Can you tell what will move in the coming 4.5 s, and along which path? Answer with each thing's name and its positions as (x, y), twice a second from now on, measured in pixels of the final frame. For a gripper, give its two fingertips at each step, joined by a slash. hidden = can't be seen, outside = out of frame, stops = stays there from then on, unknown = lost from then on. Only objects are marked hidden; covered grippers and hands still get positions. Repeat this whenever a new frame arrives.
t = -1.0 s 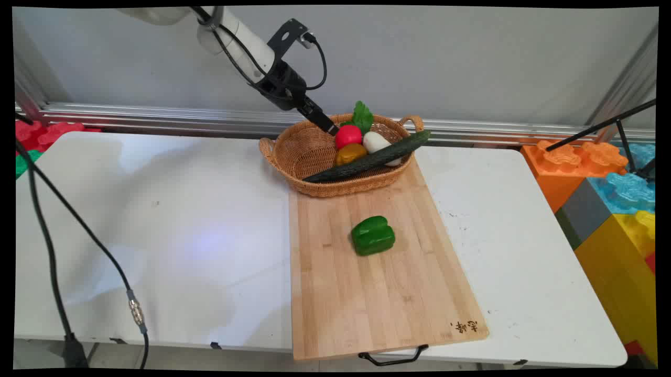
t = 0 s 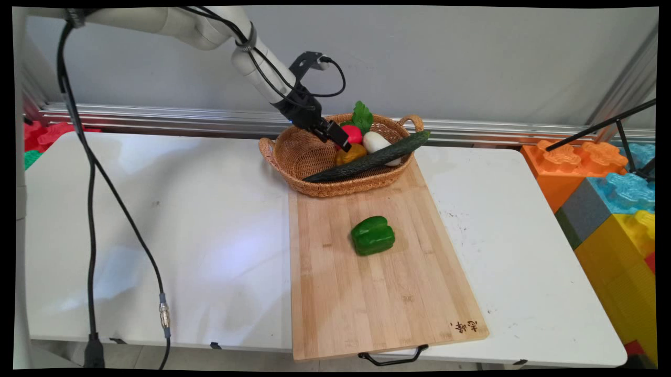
yellow-brown potato: (351, 156) (351, 156) (351, 156) (351, 156) (354, 151) (347, 143) (338, 134) (321, 173) (333, 214) (349, 244)
black robot gripper: (346, 150)/(348, 138) (348, 154)/(348, 140) (350, 158)/(347, 142) (351, 161)/(347, 144) (352, 159)/(347, 144) (342, 154)/(339, 138) (331, 147)/(329, 131) (313, 188)/(314, 169) (325, 230)/(327, 210) (341, 261)/(342, 239)

